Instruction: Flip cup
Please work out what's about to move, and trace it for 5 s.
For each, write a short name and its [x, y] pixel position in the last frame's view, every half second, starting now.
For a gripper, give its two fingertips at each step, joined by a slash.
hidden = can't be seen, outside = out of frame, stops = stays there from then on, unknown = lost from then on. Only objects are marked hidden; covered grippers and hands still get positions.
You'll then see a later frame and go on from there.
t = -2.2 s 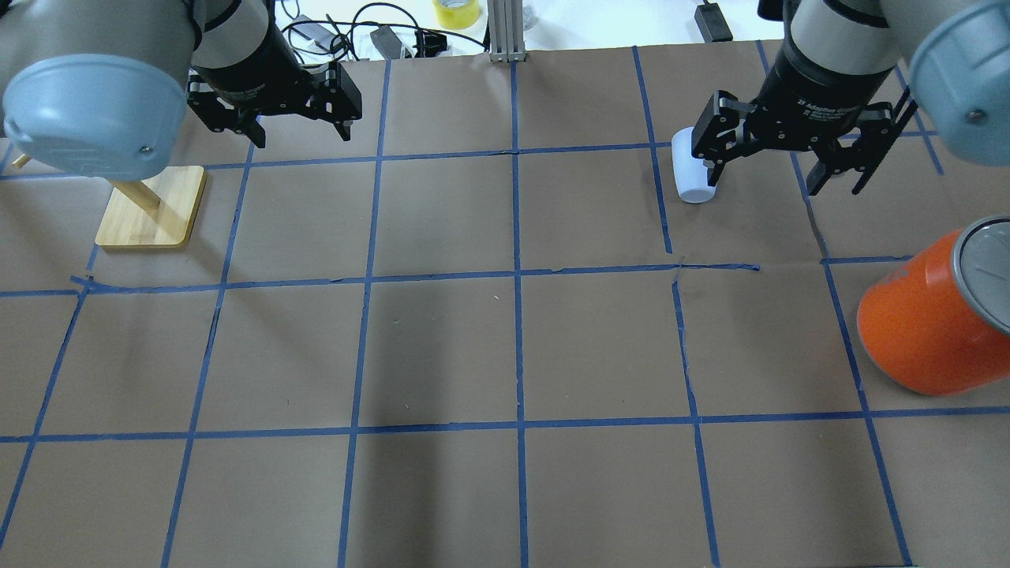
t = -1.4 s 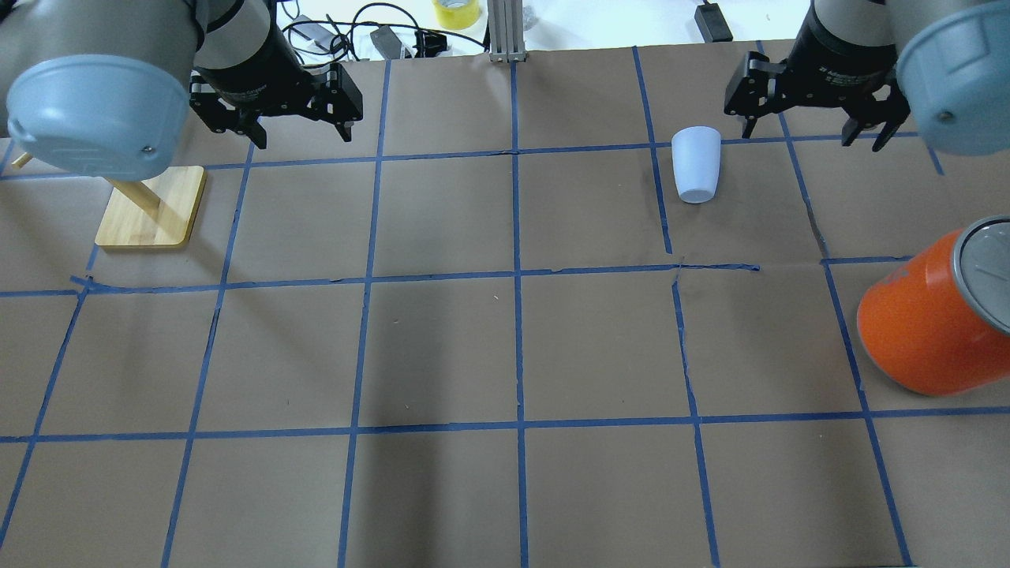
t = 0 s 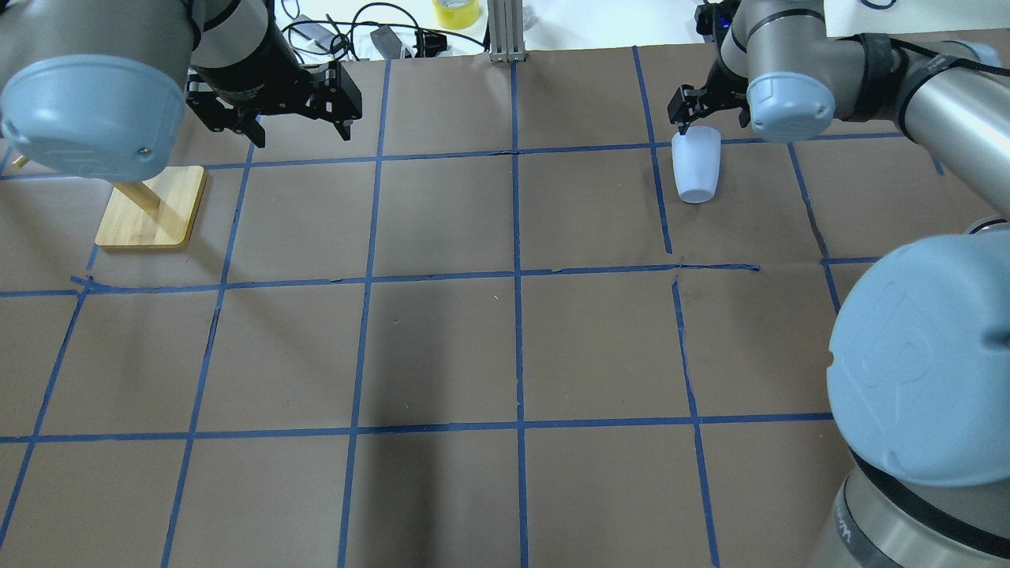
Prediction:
pale blue cup: [696, 164] [696, 164] [696, 164] [697, 166] [684, 166] [651, 164] [618, 164] [590, 173] [562, 182] [529, 199] [509, 220]
robot's right gripper: [685, 128]/[741, 121] [677, 138]/[730, 132] [673, 146]/[722, 144] [676, 153]/[716, 153] [687, 158]/[702, 158] [672, 142]/[687, 139] [596, 158]/[610, 152] [552, 176]/[564, 166] [526, 188]/[534, 175] [507, 212]/[507, 198] [494, 233]/[492, 218]

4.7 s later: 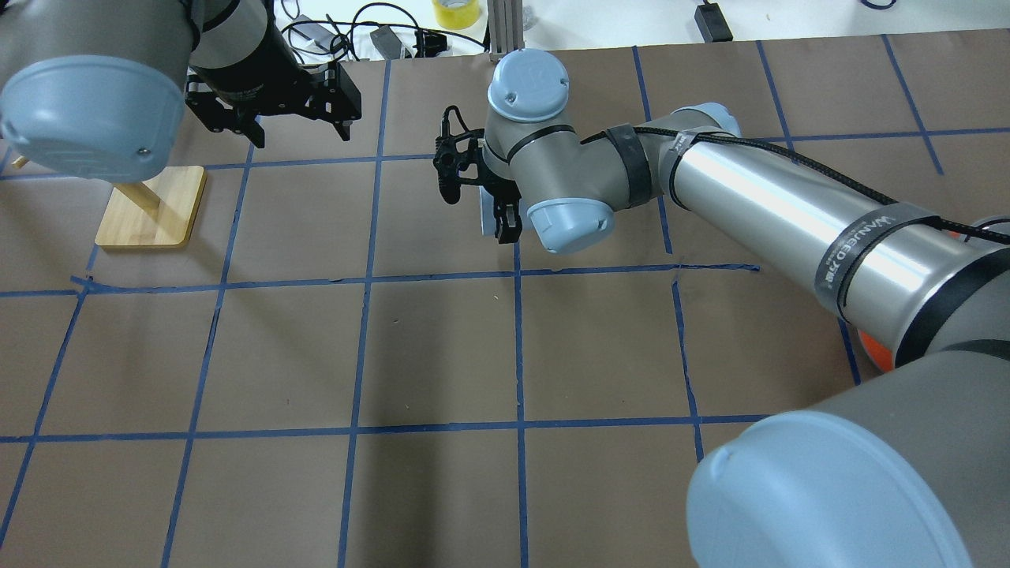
pale blue cup: [514, 208] [506, 229] [504, 250] [492, 254] stops
robot's left gripper: [266, 141]/[343, 133] [265, 141]/[343, 133] [265, 141]/[343, 133] [265, 141]/[343, 133] [266, 142]/[344, 134] [266, 141]/[344, 133] [266, 142]/[344, 134] [266, 141]/[343, 133] [308, 152]/[376, 138] [378, 214]/[431, 195] [419, 257]/[464, 236]
robot's right gripper: [500, 220]/[499, 205] [494, 242]/[492, 227] [492, 262]/[489, 248] [475, 266]/[473, 251] [474, 266]/[471, 246] [479, 277]/[470, 226] [487, 244]/[480, 189] [556, 193]/[559, 135] [635, 143]/[666, 89] [669, 119]/[728, 80] [697, 109]/[771, 81]

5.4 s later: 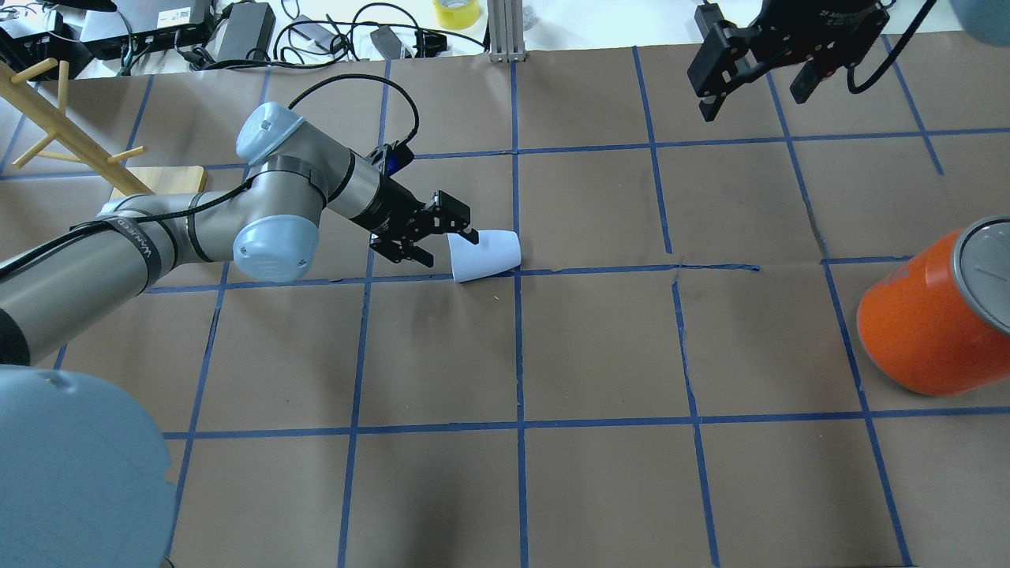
pale blue cup: [484, 254] [480, 239] [454, 205] [381, 148] [312, 153] [293, 172] stops
robot's left gripper: [440, 260]/[481, 236] [477, 252]/[496, 238] [478, 186]/[480, 184] [403, 139]/[406, 139] [327, 155]/[330, 156] [308, 179]/[310, 179] [306, 192]/[312, 193] [276, 158]/[326, 168] [269, 122]/[331, 133] [266, 147]/[336, 155] [248, 144]/[325, 147]

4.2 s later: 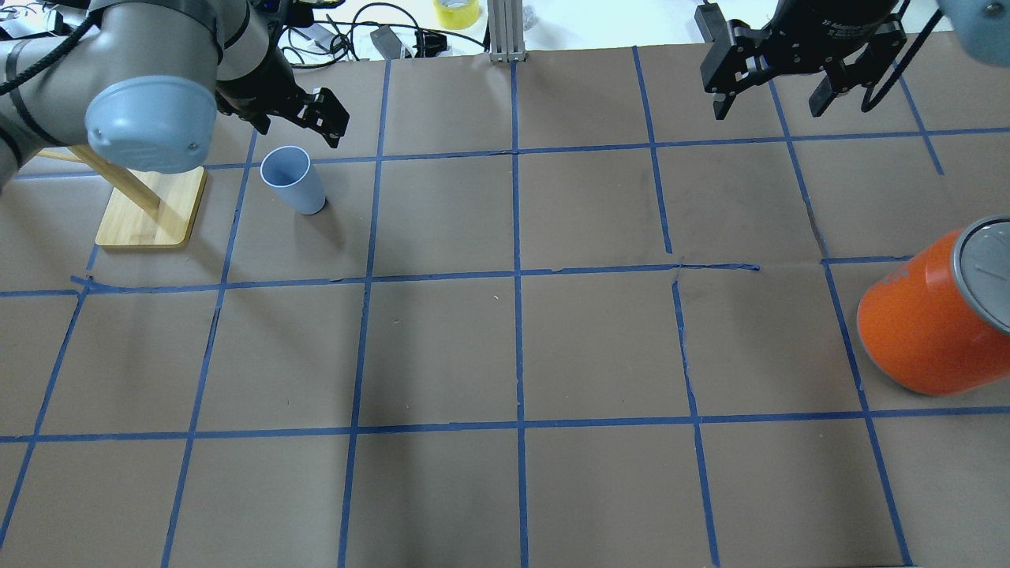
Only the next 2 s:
robot's left gripper: [268, 128]/[333, 139] [265, 153]/[337, 159] [241, 137]/[321, 139] [229, 137]/[312, 139] [231, 143]/[315, 139]

